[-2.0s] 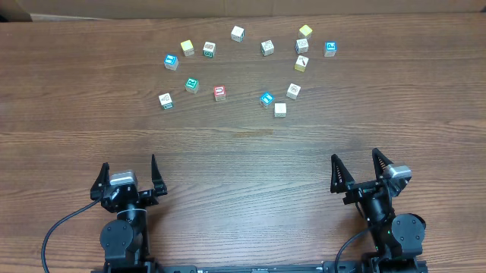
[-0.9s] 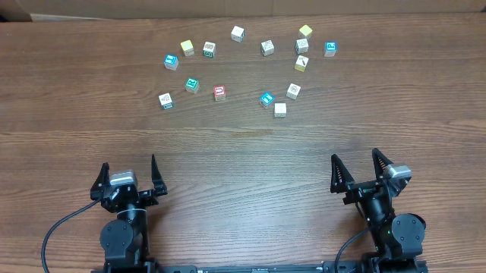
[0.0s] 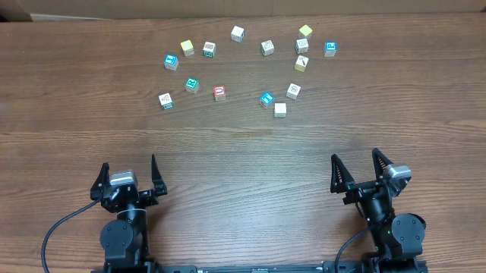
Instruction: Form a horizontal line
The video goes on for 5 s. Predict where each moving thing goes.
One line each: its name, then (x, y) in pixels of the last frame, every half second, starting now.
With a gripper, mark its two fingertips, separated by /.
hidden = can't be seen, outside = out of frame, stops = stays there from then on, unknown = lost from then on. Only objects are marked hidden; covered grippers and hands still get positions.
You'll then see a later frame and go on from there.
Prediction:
robot's left gripper: (108, 165)/(150, 157) (108, 165)/(150, 157) (107, 154)/(153, 151) (98, 111)/(152, 118) (120, 81)/(167, 85) (137, 86)/(172, 84) (142, 86)/(174, 82) (144, 90)/(180, 83) stops

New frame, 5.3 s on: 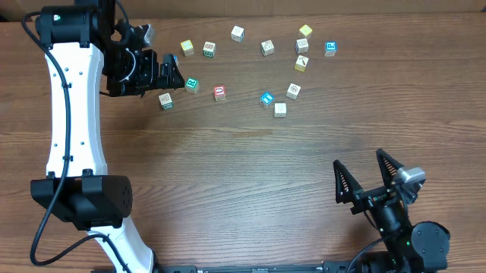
robot's right gripper: (338, 161)/(375, 149) (341, 146)/(381, 137) (347, 69)/(391, 71) outside (279, 9)/(315, 3) (281, 14)/(296, 13) (263, 19)/(282, 16) (254, 52)/(278, 47) (258, 46)/(285, 40) (281, 43)/(310, 40) (298, 42)/(325, 42)

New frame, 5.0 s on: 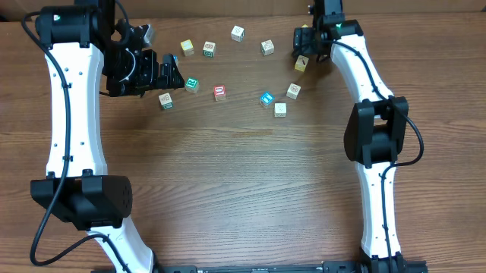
white letter block with blue face: hidden hidden hidden hidden hidden hidden hidden hidden (315, 77) (305, 96) (289, 128)
robot's right gripper: (297, 42)/(324, 42) (296, 40)/(313, 39) (293, 37)/(314, 36) (294, 45)/(311, 43) (295, 41)/(310, 40) (297, 44)/(309, 43) (301, 43)/(307, 42) (318, 7)/(325, 7) (327, 46)/(336, 46) (294, 115)/(300, 116) (284, 147)/(289, 147)

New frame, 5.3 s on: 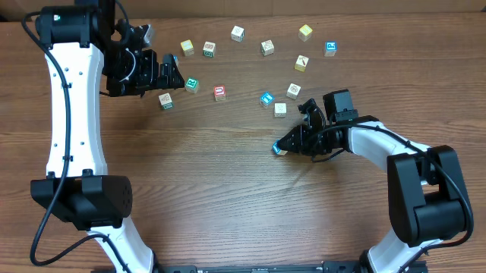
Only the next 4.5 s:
white letter block with blue face: (279, 148) (284, 144) stops
robot's right gripper: (282, 145)/(286, 146) (283, 145)/(293, 146) (290, 133)/(305, 136) (289, 128)/(308, 128) (286, 126)/(292, 125) (287, 118)/(287, 118) (276, 125)/(297, 123) (280, 135)/(300, 133) (281, 140)/(298, 139) (281, 141)/(296, 140)

